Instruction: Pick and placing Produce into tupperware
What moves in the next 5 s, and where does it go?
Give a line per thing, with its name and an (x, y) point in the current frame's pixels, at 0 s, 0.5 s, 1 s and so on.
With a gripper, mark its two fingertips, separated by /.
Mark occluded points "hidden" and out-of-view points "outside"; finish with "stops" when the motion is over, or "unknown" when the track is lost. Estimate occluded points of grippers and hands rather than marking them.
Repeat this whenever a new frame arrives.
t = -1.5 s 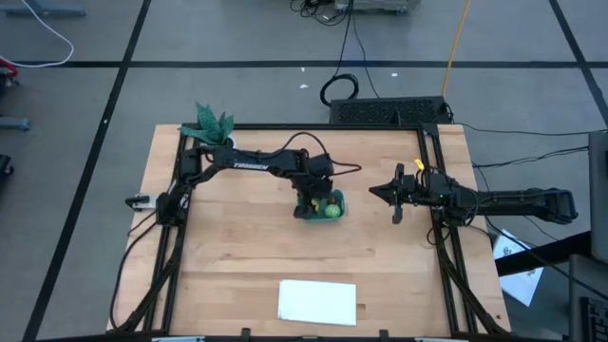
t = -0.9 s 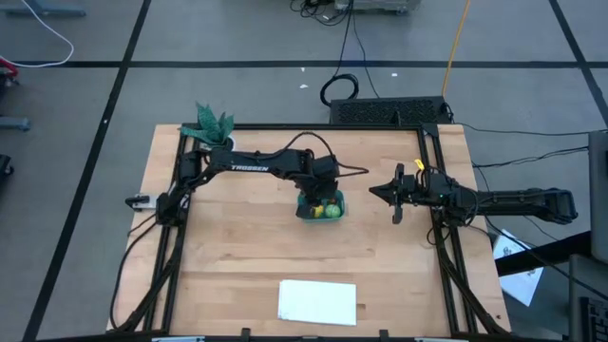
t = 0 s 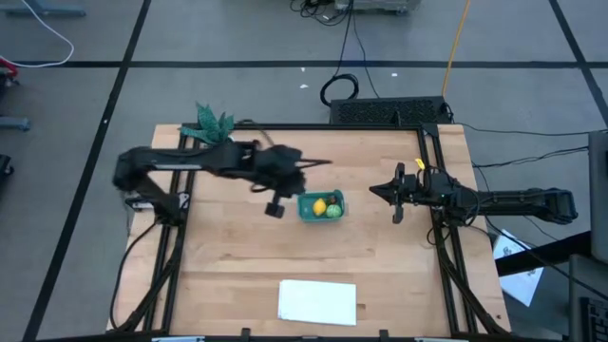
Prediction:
robot's left gripper: (305, 190)/(304, 191) (280, 198)/(280, 198) (261, 198)/(261, 198) (241, 192)/(241, 193) (232, 192)/(232, 192) (238, 194)/(238, 194) (239, 194)/(239, 194) (242, 193)/(242, 193) (246, 191)/(246, 191) (258, 194)/(258, 194) (275, 199)/(275, 199)
robot's right gripper: (370, 189)/(370, 189) (371, 190)/(371, 190) (373, 196)/(373, 196) (375, 196)/(375, 196) (377, 196)/(377, 196) (377, 196)/(377, 196) (376, 197)/(376, 197) (374, 197)/(374, 197) (366, 195)/(366, 195) (358, 197)/(358, 197) (351, 198)/(351, 198)

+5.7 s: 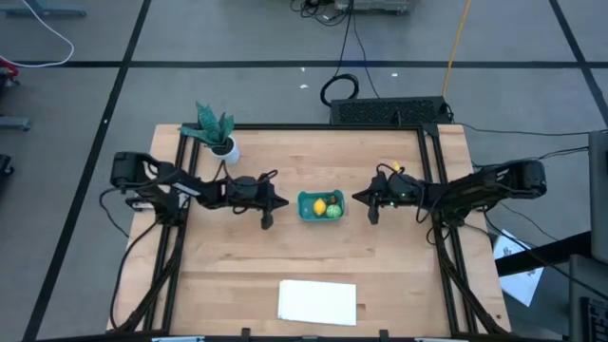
yellow lemon: (319, 206) (319, 206) (319, 206) (320, 206) (321, 206) (317, 206) (309, 204) stops
robot's left gripper: (289, 203)/(289, 203) (295, 204)/(295, 204) (297, 204)/(297, 204) (297, 202)/(297, 202) (299, 201)/(299, 202) (299, 198)/(299, 198) (299, 199)/(299, 200) (299, 201)/(299, 201) (296, 203)/(296, 203) (290, 205)/(290, 205) (272, 197)/(272, 198)

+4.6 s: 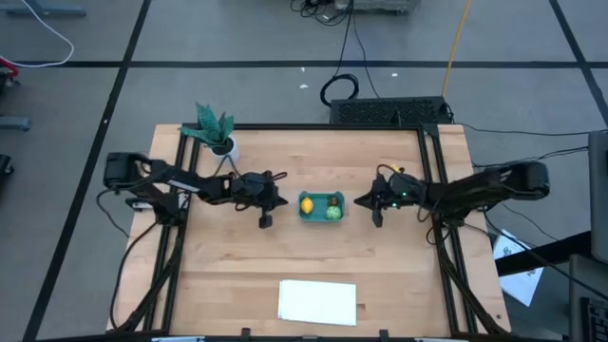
robot's left gripper: (288, 204)/(288, 204) (267, 195)/(267, 195) (258, 196)/(258, 196) (252, 198)/(252, 199) (246, 202)/(246, 202) (243, 199)/(243, 199) (235, 194)/(235, 195) (232, 195)/(232, 195) (232, 197)/(232, 197) stops
robot's right gripper: (353, 201)/(353, 201) (360, 197)/(360, 197) (362, 194)/(362, 194) (368, 194)/(368, 194) (374, 195)/(374, 195) (377, 194)/(377, 194) (380, 195)/(380, 195) (383, 193)/(383, 193) (381, 193)/(381, 193) (381, 197)/(381, 197) (381, 198)/(381, 198)

